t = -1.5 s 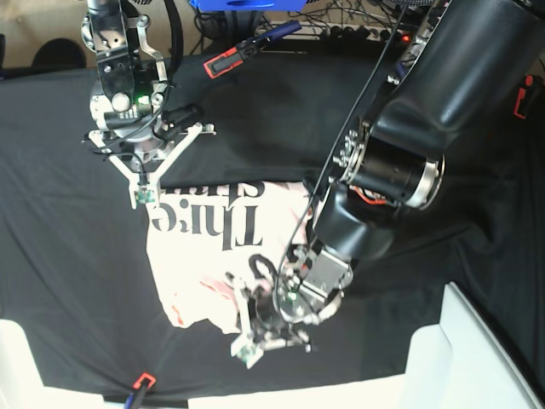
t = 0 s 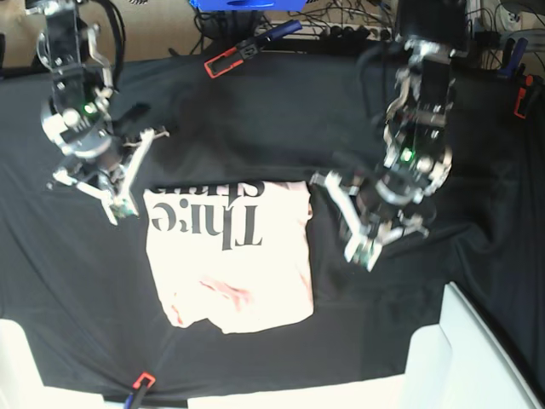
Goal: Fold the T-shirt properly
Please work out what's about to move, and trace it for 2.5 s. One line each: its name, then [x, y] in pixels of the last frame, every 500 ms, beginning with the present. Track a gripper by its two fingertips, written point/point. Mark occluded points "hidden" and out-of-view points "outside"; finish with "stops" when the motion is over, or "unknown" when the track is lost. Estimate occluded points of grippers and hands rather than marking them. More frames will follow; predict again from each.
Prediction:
robot's left gripper: [344, 232]/[344, 232] [362, 173]/[362, 173] [393, 124]/[393, 124] [407, 16]/[407, 16] outside outside
robot's right gripper: [123, 183]/[123, 183] [81, 161]/[80, 161] [62, 120]/[62, 120] [58, 36]/[58, 36] outside outside

